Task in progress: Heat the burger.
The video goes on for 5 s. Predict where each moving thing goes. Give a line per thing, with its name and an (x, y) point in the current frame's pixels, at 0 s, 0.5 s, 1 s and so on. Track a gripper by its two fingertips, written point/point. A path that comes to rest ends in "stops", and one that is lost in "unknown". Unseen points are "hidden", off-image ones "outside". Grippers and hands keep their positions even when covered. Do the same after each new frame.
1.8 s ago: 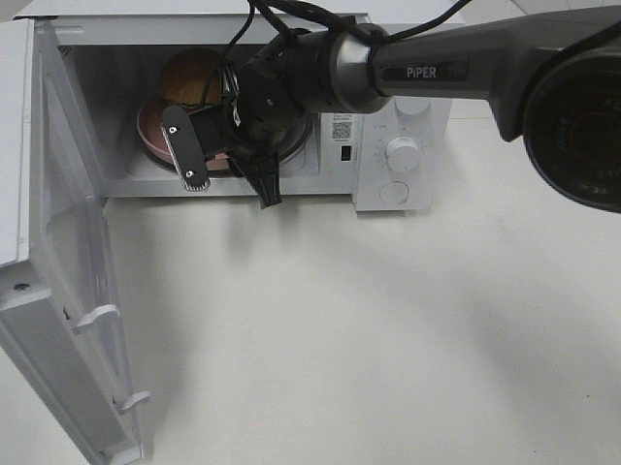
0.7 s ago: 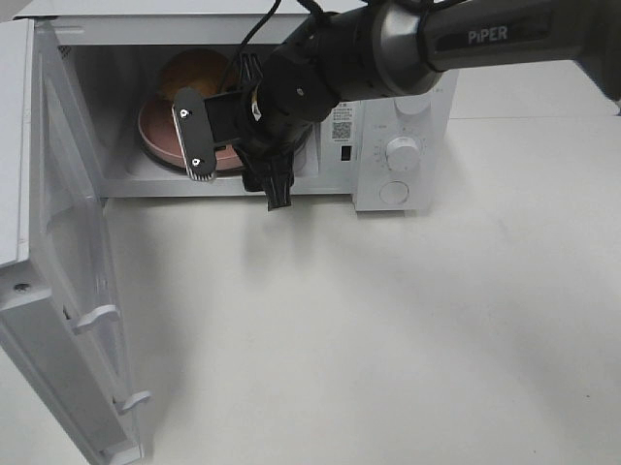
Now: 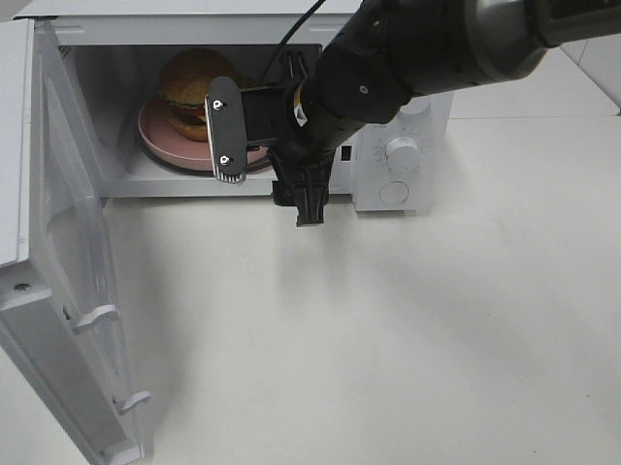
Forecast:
right gripper: (280, 191)/(276, 105) (304, 207)/(322, 120) (383, 230)/(422, 149) (469, 249)/(521, 167) (570, 276)/(597, 196) outside outside outside outside outside outside

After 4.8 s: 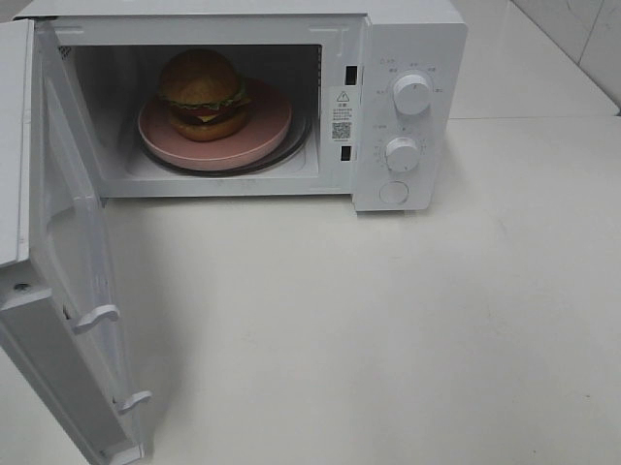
white microwave door: (52, 229) (52, 229) (52, 229) (52, 229) (52, 229) (52, 229) (53, 228) (63, 225) (97, 213) (131, 200) (168, 174)
left gripper: outside outside outside outside outside outside outside outside outside (94, 173)/(99, 181) (173, 175)/(178, 182)

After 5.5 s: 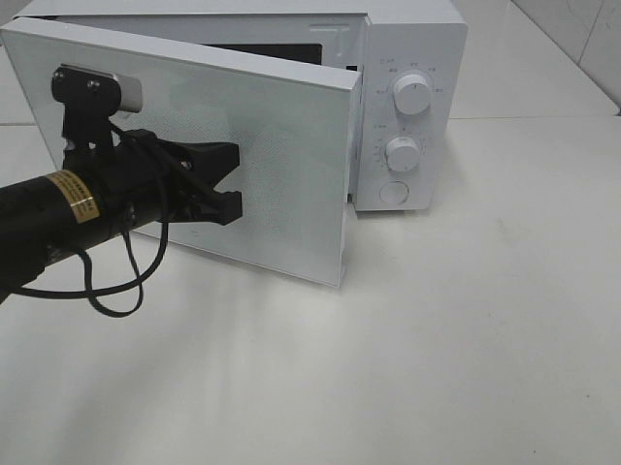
white microwave door: (189, 152) (195, 138) (197, 128) (198, 123) stops
left gripper: (233, 150)/(239, 156) (259, 121)/(264, 127) (283, 97)/(289, 102) (307, 86)/(313, 90) (312, 82)/(320, 86) (310, 103)/(330, 112) (288, 189)/(347, 214) (198, 261)/(261, 285) (58, 262)/(112, 288) (0, 232)/(6, 253) outside

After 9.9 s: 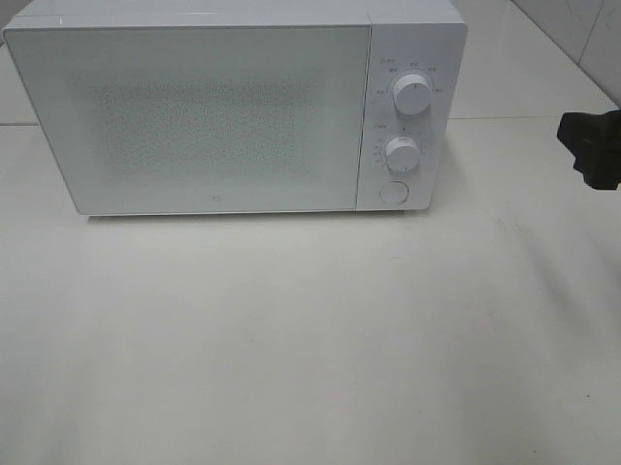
right gripper: (563, 125)/(619, 118) (534, 150)/(615, 142) (494, 154)/(580, 148) (449, 165)/(536, 159) (416, 171)/(497, 166) (399, 165)/(476, 161) (385, 156)/(458, 152) (371, 147)/(440, 143) (365, 153)/(434, 149) (372, 155)/(429, 152) (382, 155)/(420, 153)

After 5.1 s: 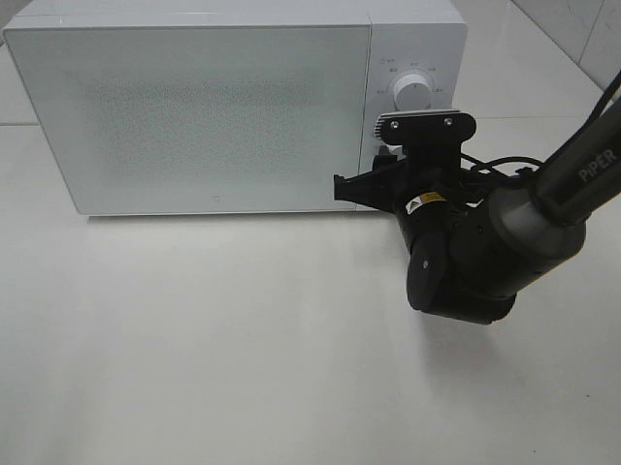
right gripper: (384, 155)/(418, 153) (389, 150)/(413, 158) (398, 142)/(402, 166) (402, 139)/(398, 170) (403, 139)/(398, 170) (400, 139)/(400, 170) (402, 133)/(402, 179) (393, 142)/(391, 182) (400, 157)/(392, 193) (467, 199)/(442, 236) (527, 211)/(505, 258)

